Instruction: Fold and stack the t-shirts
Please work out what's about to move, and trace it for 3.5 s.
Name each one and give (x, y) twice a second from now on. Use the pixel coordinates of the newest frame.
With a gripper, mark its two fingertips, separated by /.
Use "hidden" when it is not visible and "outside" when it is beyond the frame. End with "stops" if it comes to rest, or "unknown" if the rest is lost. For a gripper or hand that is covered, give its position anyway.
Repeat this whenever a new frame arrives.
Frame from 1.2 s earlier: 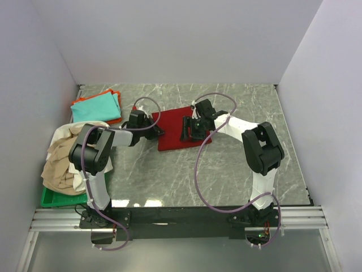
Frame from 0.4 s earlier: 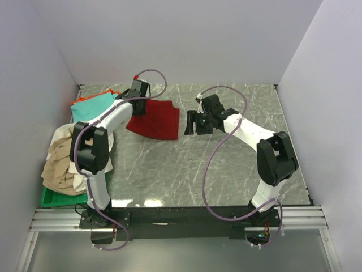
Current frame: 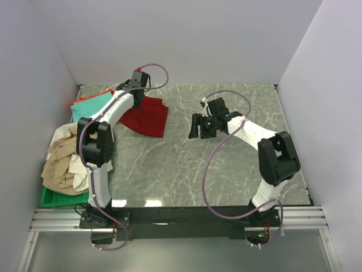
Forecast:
folded red t-shirt: (145, 116) (130, 108) (117, 100) (109, 101) (102, 106) stops
left gripper: (135, 106)/(139, 106) (123, 94)/(127, 94) (111, 85)/(115, 85) (87, 86)/(102, 86) (59, 91)/(90, 90) (75, 96)/(110, 94) (103, 123)/(137, 122) (98, 136)/(133, 134)
right gripper: (189, 138)/(193, 116) (191, 137)/(197, 114) (190, 136)/(196, 113) (190, 137)/(197, 114) (191, 137)/(198, 114) (196, 134)/(203, 112) (210, 131)/(217, 110) (225, 134)/(234, 113)

